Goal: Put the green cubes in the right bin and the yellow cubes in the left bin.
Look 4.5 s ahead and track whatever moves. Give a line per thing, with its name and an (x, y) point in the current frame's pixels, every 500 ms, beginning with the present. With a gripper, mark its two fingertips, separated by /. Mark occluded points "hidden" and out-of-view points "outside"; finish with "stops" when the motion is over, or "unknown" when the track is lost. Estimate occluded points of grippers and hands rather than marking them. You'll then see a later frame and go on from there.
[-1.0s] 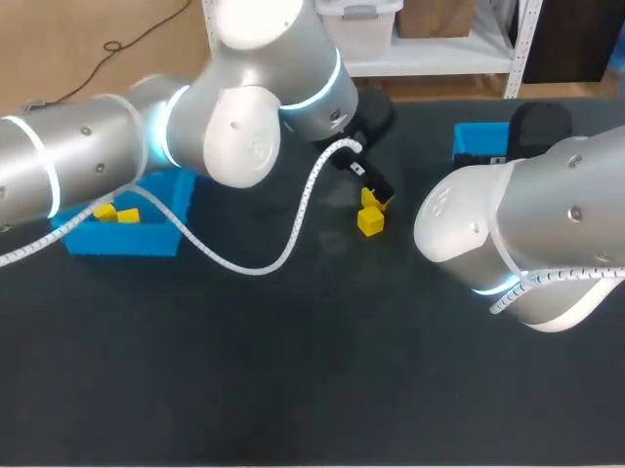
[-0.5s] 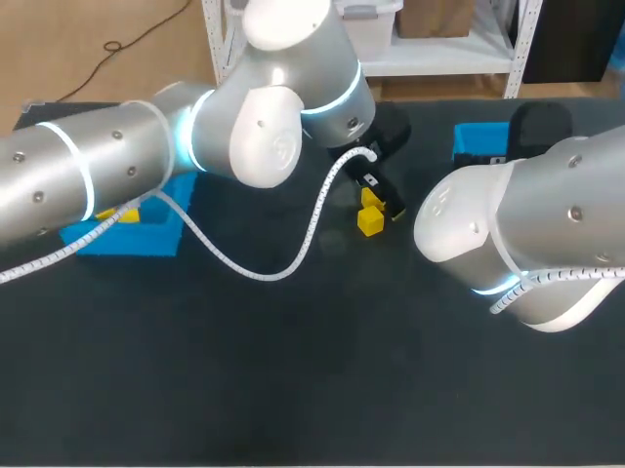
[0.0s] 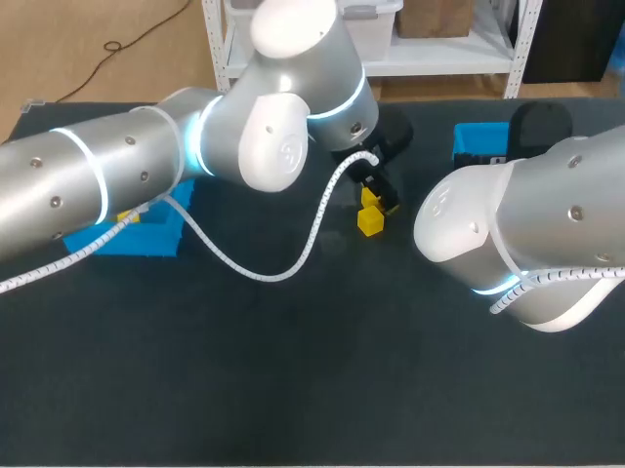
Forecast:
yellow cube: (373, 198) (354, 174) (275, 143) (174, 155) (157, 201) (158, 212) stops
yellow cube: (370, 220) (370, 220) (370, 220) (370, 220) (370, 220) (370, 220) (370, 220) (349, 207) (321, 190) (294, 173)
left gripper: (391, 209)/(365, 188) (368, 179)/(346, 162) (290, 143)/(267, 130) (189, 156)/(161, 142) (214, 171)/(161, 142) (314, 202)/(259, 171) (365, 221)/(320, 185) (353, 211)/(316, 179) (328, 195)/(299, 169) (304, 180)/(282, 160)

